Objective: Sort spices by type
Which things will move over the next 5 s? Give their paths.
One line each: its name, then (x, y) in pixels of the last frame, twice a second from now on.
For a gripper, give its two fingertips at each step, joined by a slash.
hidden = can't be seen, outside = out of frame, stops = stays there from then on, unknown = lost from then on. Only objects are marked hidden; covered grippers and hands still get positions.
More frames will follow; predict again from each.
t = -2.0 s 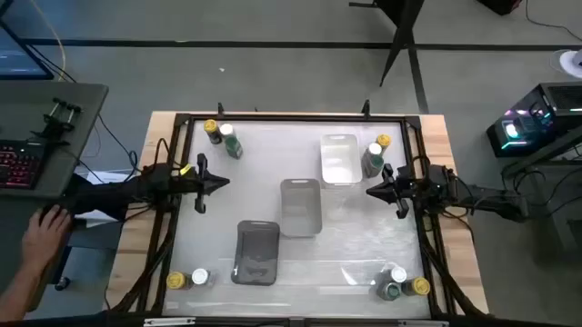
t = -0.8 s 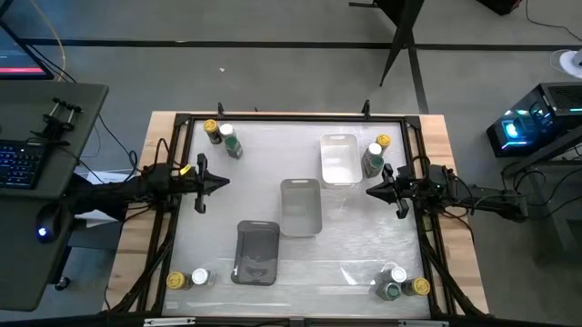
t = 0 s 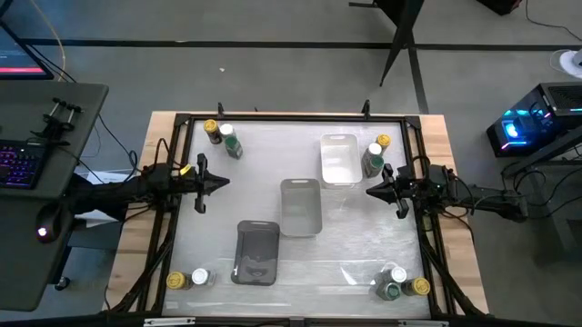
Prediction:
robot's right gripper: (366, 191)/(366, 191) (366, 191)/(366, 191) (366, 191)/(366, 191) (366, 191)/(366, 191) (366, 191)/(366, 191) (366, 192)/(366, 191) (366, 190)/(366, 190) (410, 130)/(410, 130) (380, 148)/(393, 145) (370, 162)/(389, 158) (369, 161)/(386, 155)

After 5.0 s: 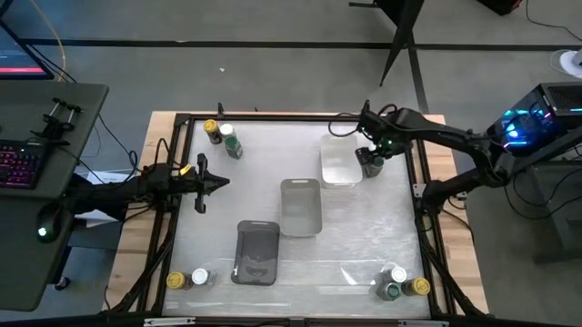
green-capped spice jar: (373, 166) (373, 166) (373, 166) (373, 161) (373, 147) hidden (346, 147) stops
robot's right gripper: (369, 161)/(386, 155) (368, 169)/(385, 163) (368, 166)/(383, 161) (371, 167)/(381, 163) (369, 151)/(379, 146) (349, 150)/(353, 140) (345, 148)/(345, 137) (347, 148)/(347, 137) (349, 150)/(349, 137) (350, 143)/(350, 128) (312, 130)/(317, 118)

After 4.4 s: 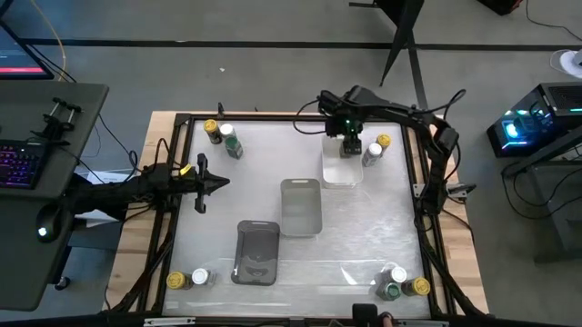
green-capped spice jar: (234, 147) (234, 147) (234, 147) (234, 147) (234, 147) (234, 147) (235, 148) (238, 150) (262, 146) (308, 134) (330, 141)
robot's left gripper: (230, 181)/(230, 182) (230, 181)/(230, 182) (212, 160)/(212, 160) (227, 124)/(227, 124) (220, 135)/(231, 140) (223, 140)/(238, 145) (225, 142)/(241, 147) (229, 145)/(240, 148) (247, 153)/(255, 156) (304, 124)/(308, 132) (327, 136)/(327, 146)
robot's right gripper: (351, 145)/(351, 130) (325, 133)/(329, 119) (298, 136)/(299, 125) (307, 146)/(308, 135) (336, 139)/(336, 126) (359, 138)/(362, 125) (354, 143)/(359, 132) (352, 140)/(357, 129) (352, 139)/(356, 128) (347, 129)/(350, 118) (345, 116)/(347, 105)

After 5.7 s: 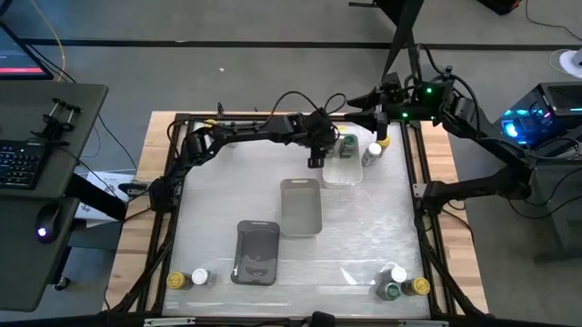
robot's left gripper: (327, 139)/(328, 152) (330, 133)/(331, 147) (318, 132)/(319, 140) (318, 144)/(318, 144) (322, 146)/(322, 146) (328, 146)/(328, 146) (323, 144)/(323, 144) (323, 146)/(323, 146) (329, 144)/(329, 144) (325, 143)/(325, 143) (309, 145)/(309, 145)
robot's right gripper: (344, 116)/(347, 104) (344, 116)/(347, 104) (345, 116)/(347, 104) (345, 116)/(347, 104) (344, 116)/(347, 104) (344, 116)/(347, 104) (345, 116)/(347, 104) (344, 115)/(347, 103) (344, 115)/(347, 103) (344, 115)/(347, 103) (345, 146)/(348, 137)

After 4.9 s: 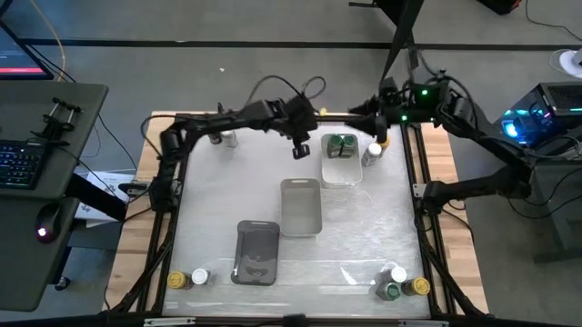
robot's left gripper: (309, 139)/(309, 139) (303, 140)/(303, 140) (273, 104)/(273, 104) (273, 107)/(273, 107) (273, 107)/(273, 107) (273, 106)/(273, 106) (274, 106)/(274, 106) (274, 106)/(274, 106) (274, 106)/(274, 106) (266, 95)/(266, 95) (251, 116)/(251, 116)
robot's right gripper: (344, 127)/(347, 117) (372, 226)/(378, 214) (380, 292)/(399, 286) (385, 304)/(405, 298) (384, 295)/(402, 287) (382, 298)/(399, 290) (377, 299)/(393, 290) (377, 301)/(392, 290) (378, 302)/(388, 295) (359, 293)/(368, 282) (334, 177)/(342, 169)

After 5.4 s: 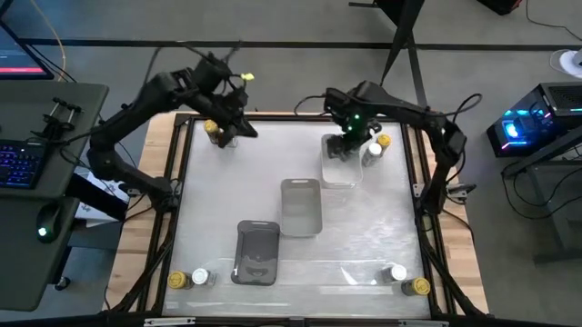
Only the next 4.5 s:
robot's left gripper: (258, 136)/(258, 136) (272, 169)/(272, 169) (266, 163)/(266, 163) (260, 164)/(260, 164) (261, 162)/(261, 162) (261, 159)/(261, 159) stops
robot's right gripper: (345, 156)/(355, 151) (339, 159)/(349, 156) (336, 159)/(348, 156) (335, 161)/(347, 158) (339, 146)/(351, 143) (329, 156)/(330, 155) (333, 153)/(333, 153) (327, 138)/(327, 138) (337, 131)/(337, 131) (339, 135)/(339, 135)

